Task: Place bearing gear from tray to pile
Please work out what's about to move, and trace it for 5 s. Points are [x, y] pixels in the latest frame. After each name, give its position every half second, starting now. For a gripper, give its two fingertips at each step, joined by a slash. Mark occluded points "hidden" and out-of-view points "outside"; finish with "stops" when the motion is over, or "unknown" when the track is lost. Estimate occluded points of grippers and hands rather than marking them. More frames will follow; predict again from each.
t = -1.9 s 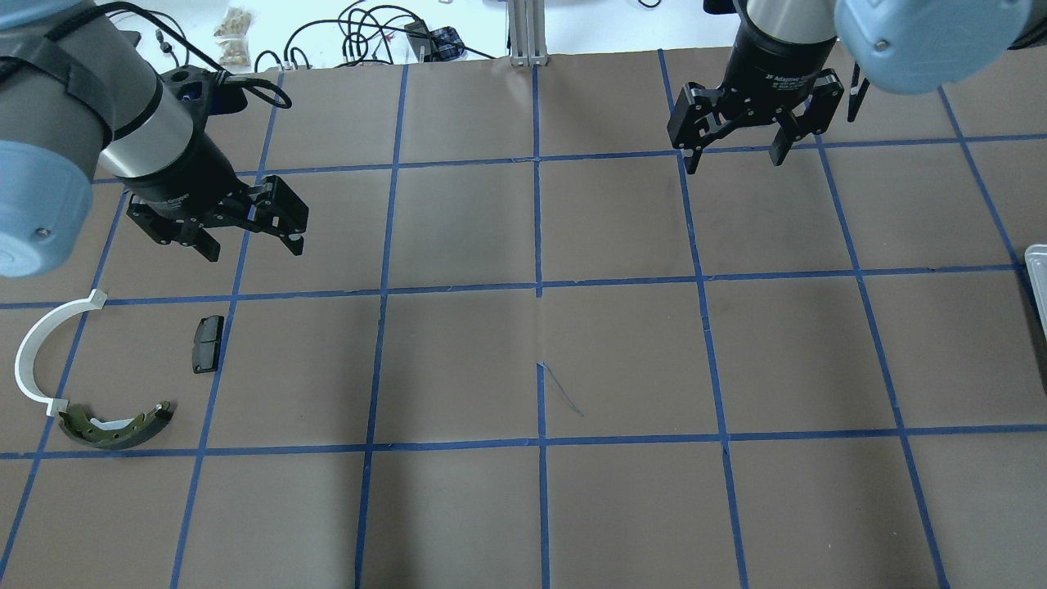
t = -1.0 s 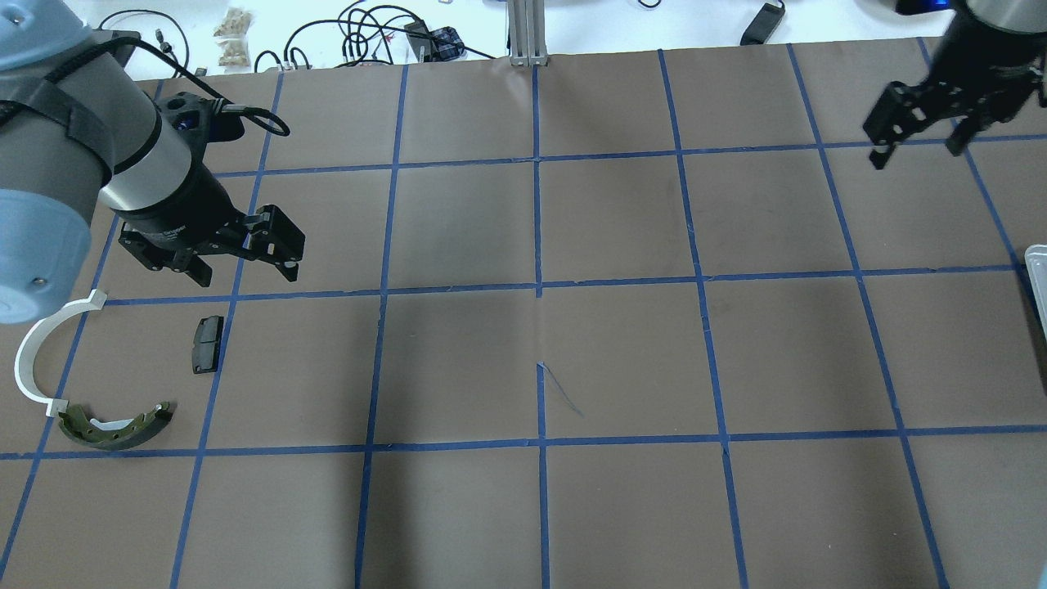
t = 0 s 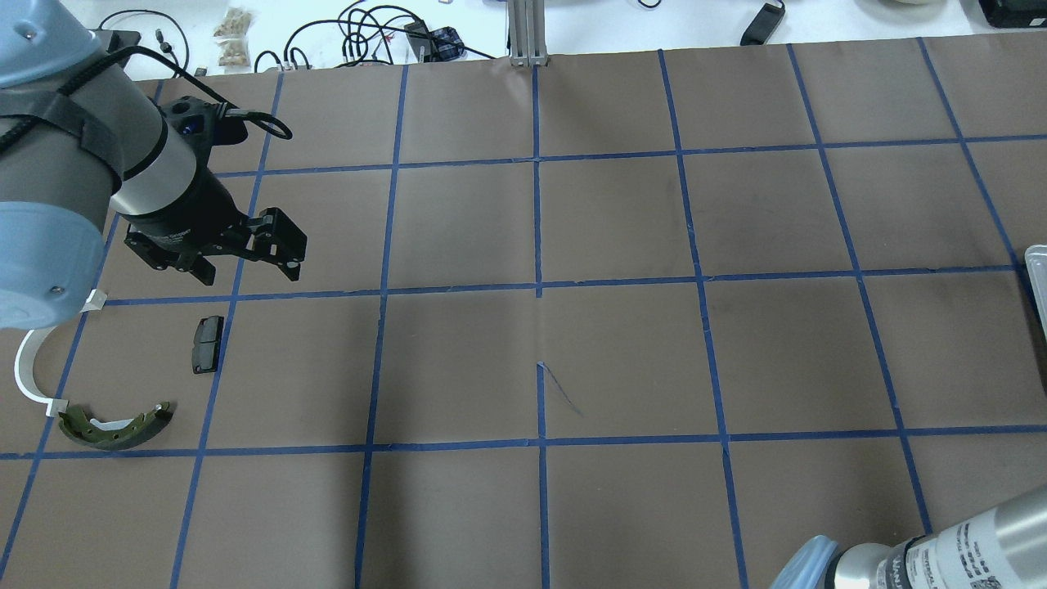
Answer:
small black bearing gear: hidden hidden hidden hidden hidden hidden hidden hidden [687, 257] [549, 330] [522, 355]
robot's right gripper: outside outside outside outside outside outside outside [953, 236]/[966, 233] [720, 245]/[734, 244] [541, 328]/[554, 330] [511, 348]/[525, 350]

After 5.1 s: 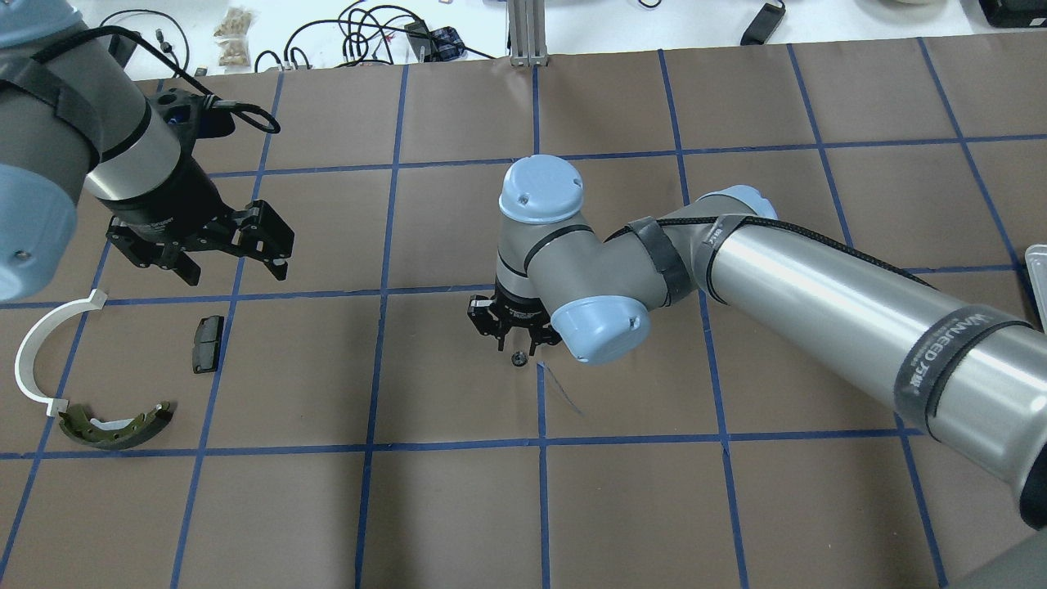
small black bearing gear: [519, 358] [519, 358] [519, 358] [519, 358] [519, 358] [519, 358] [519, 358] [492, 325] [379, 268] [236, 265] [157, 296]
robot's left gripper: [204, 279]/[283, 274] [237, 280]/[313, 275] [342, 284]/[411, 287] [427, 306]/[489, 313] [468, 330]/[526, 340] [489, 348]/[537, 359] [506, 357]/[524, 361] [493, 324]/[508, 328] [372, 267]/[387, 270] [232, 265]/[248, 267] [149, 298]/[165, 298]
robot's right gripper: [509, 344]/[530, 347] [606, 260]/[670, 261] [801, 218]/[869, 214] [996, 237]/outside outside outside outside outside outside outside outside

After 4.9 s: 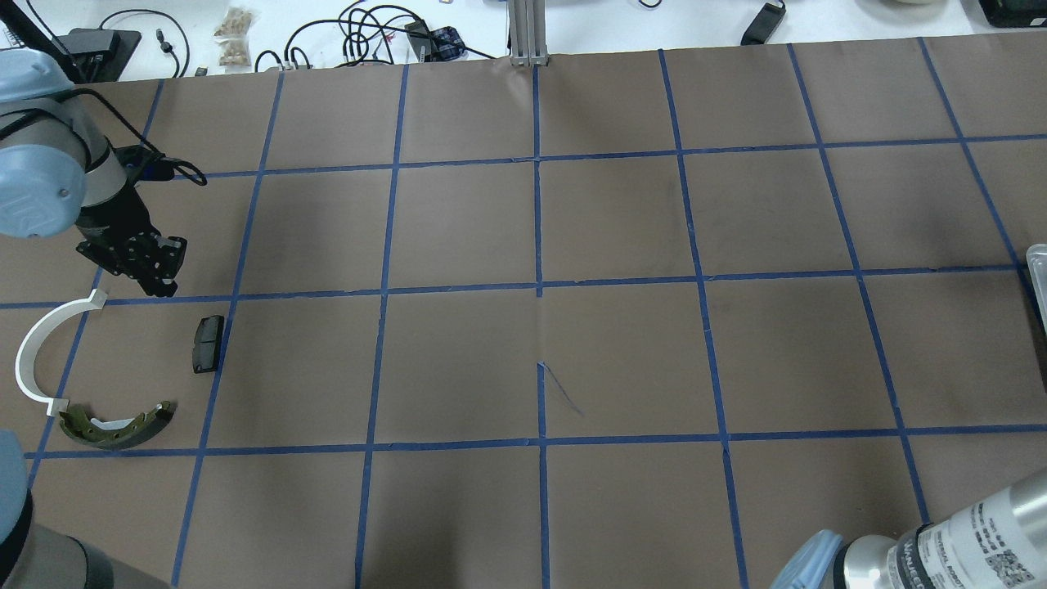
small black bearing gear: [160, 291] [139, 327] [148, 345] [155, 353] [159, 356] [159, 357] [159, 357] [159, 357] hidden hidden hidden
small black bearing gear: hidden [910, 239] [724, 277] [574, 327] [512, 343] stops
robot's left gripper: [158, 292]/[173, 293] [132, 328]/[146, 327] [147, 349]/[161, 348] [152, 355]/[166, 354] [134, 349]/[175, 347] [134, 286]/[193, 286] [249, 249]/[310, 250] [385, 268]/[448, 271] [448, 307]/[507, 308] [473, 333]/[531, 336] [480, 343]/[527, 346]
robot's right gripper: outside [931, 237]/[947, 234] [721, 272]/[738, 272] [559, 329]/[575, 332] [504, 342]/[519, 346] [516, 302]/[561, 312] [600, 206]/[670, 209] [720, 158]/[810, 153] [732, 179]/[825, 172] [721, 189]/[810, 179] [719, 198]/[805, 184]

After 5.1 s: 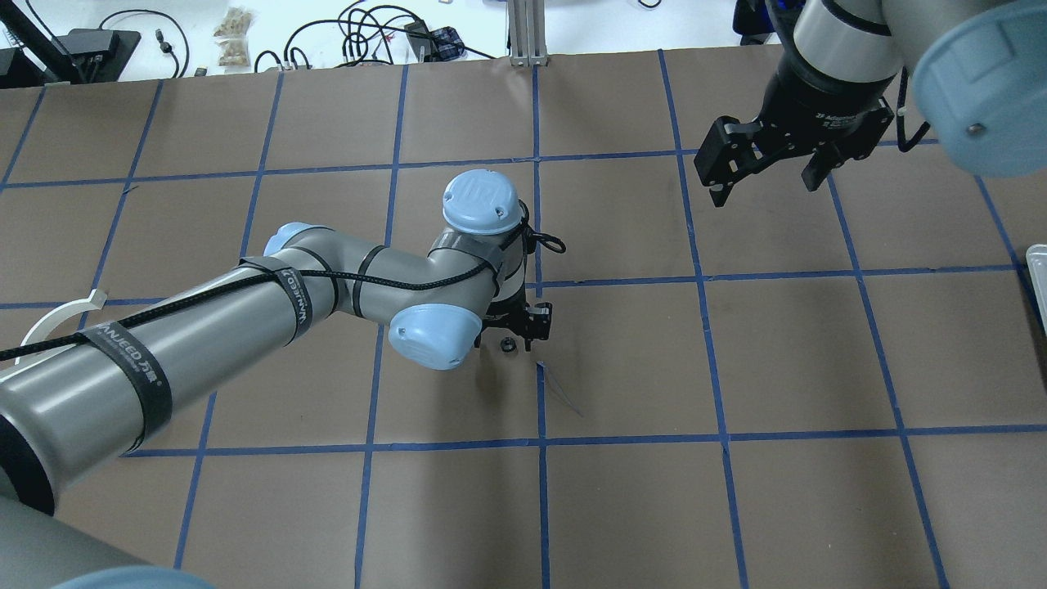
small black bearing gear: [509, 344] [507, 342] [476, 321] [353, 279] [180, 290] [120, 320] [111, 342] [124, 351] [135, 354] stops
robot's left gripper: [481, 343]/[527, 346] [498, 345]/[517, 346] [474, 320]/[489, 320] [344, 280]/[360, 279] [173, 292]/[188, 292] [113, 321]/[127, 321] [110, 345]/[123, 345] [127, 354]/[140, 353] [133, 357]/[146, 356] [123, 355]/[149, 353] [93, 325]/[145, 323]

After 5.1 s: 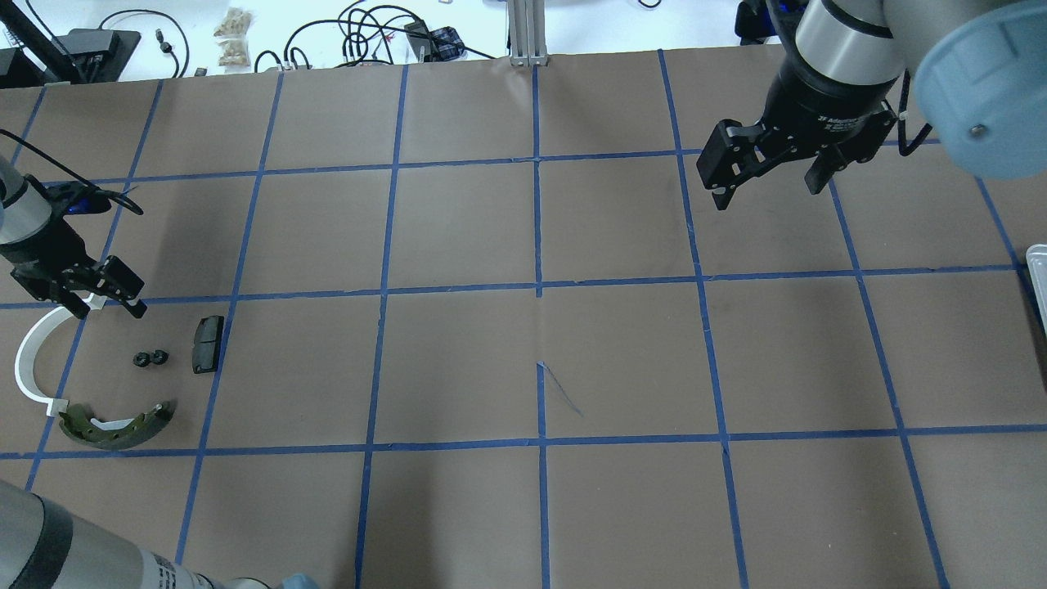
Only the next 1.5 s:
robot's left gripper: [91, 317]/[144, 316] [104, 261]/[166, 260] [181, 214]/[250, 219] [219, 217]/[295, 227]

